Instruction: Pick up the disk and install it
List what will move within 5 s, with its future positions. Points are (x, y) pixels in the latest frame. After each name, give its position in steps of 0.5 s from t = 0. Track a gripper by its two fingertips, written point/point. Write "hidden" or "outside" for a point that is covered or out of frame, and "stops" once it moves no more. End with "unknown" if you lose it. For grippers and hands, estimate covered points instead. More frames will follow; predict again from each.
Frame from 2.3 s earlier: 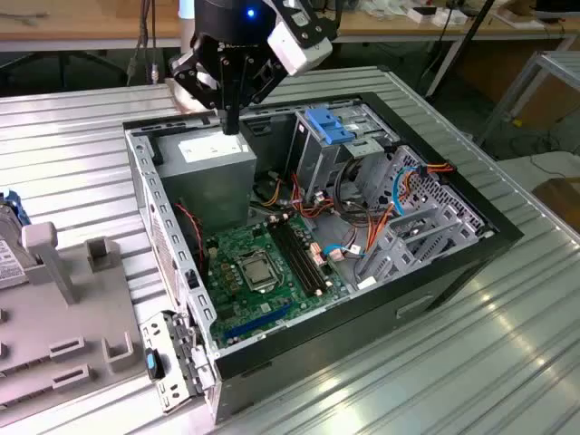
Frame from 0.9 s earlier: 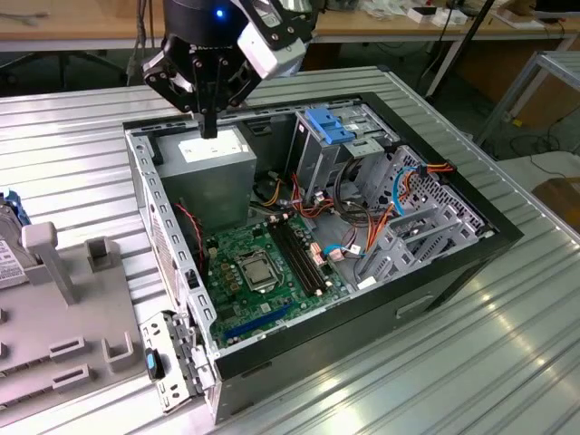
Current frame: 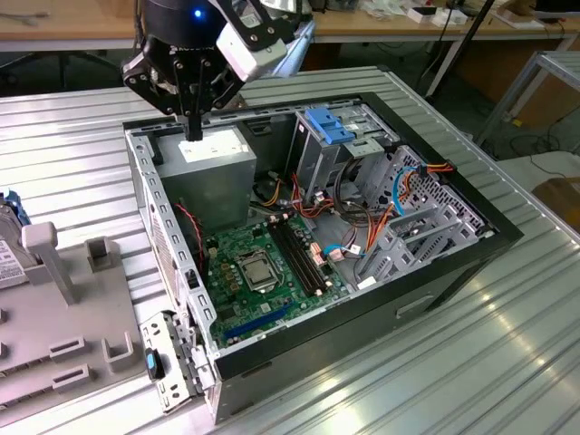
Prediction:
gripper: (192, 138)/(192, 138) (182, 140)/(182, 140) (175, 141)/(175, 141) (162, 144)/(161, 144) (141, 144)/(140, 144) (123, 145)/(123, 146) (102, 147)/(101, 147) (90, 148)/(90, 148) (61, 152)/(61, 152) (24, 156)/(23, 156) outside

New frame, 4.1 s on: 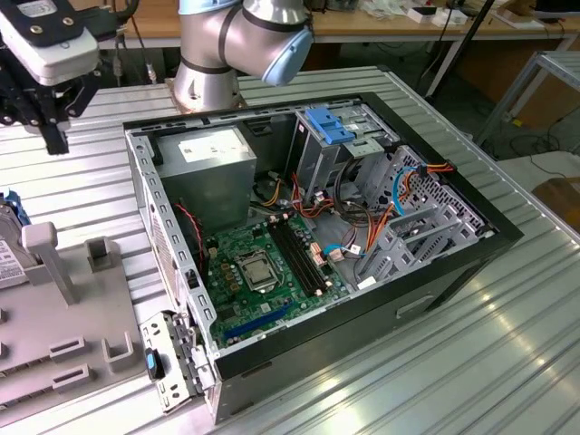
gripper: (57, 152)/(56, 152) (17, 156)/(16, 156) outside outside outside outside stops

